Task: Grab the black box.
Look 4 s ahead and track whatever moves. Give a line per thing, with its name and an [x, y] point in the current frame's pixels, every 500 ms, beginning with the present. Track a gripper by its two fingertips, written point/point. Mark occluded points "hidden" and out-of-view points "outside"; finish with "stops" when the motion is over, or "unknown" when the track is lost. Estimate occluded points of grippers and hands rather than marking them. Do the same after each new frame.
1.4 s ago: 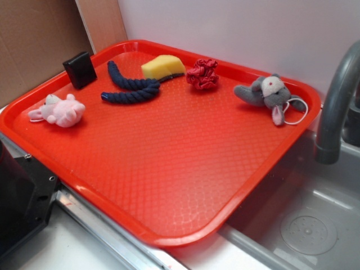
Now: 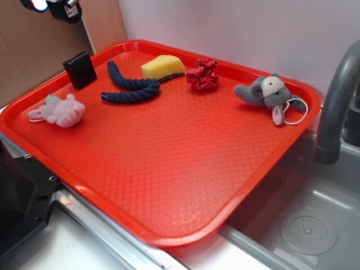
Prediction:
black box: [80, 70] [80, 70] [80, 70] [80, 70] [80, 70] [80, 70] [78, 70] [73, 68] [56, 30]
robot's right gripper: [46, 8]/[73, 17] [47, 9]/[73, 17] [69, 44]/[94, 54] [59, 51]/[83, 61] [54, 54]/[79, 64] [61, 57]/[86, 68] [75, 67]/[96, 77] [76, 69]/[92, 76] [64, 26]/[81, 32]

